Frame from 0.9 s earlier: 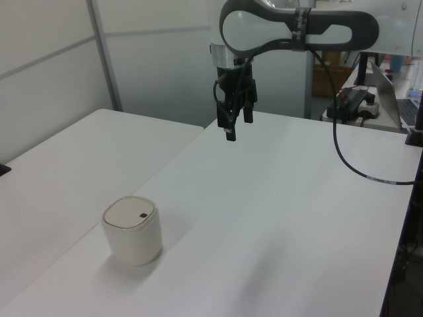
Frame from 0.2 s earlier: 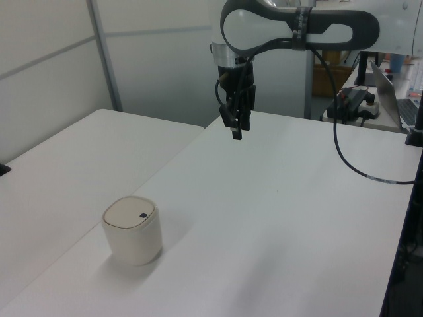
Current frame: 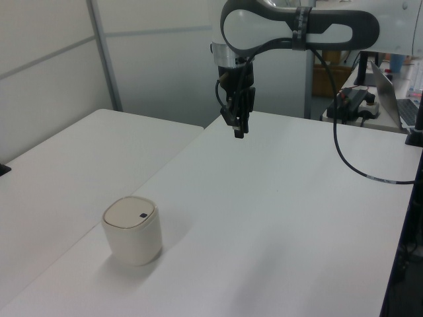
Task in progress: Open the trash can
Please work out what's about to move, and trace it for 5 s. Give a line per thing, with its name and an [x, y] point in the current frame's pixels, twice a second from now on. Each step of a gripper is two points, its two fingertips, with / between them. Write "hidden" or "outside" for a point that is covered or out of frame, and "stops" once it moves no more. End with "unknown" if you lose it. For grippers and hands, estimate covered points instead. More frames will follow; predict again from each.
cream trash can lid: [129, 212] [129, 212] [129, 212] [129, 212] [129, 212] [129, 212] [120, 201] [112, 192] stops
gripper: [244, 133]/[239, 138] [239, 135]/[239, 135] [202, 167]/[202, 167] [165, 185]/[165, 185] [144, 204]/[144, 205] [140, 215]/[140, 215] [134, 200]/[134, 200] [161, 150]/[161, 150] [208, 150]/[208, 150] [219, 145]/[219, 146] [227, 139]/[220, 148]

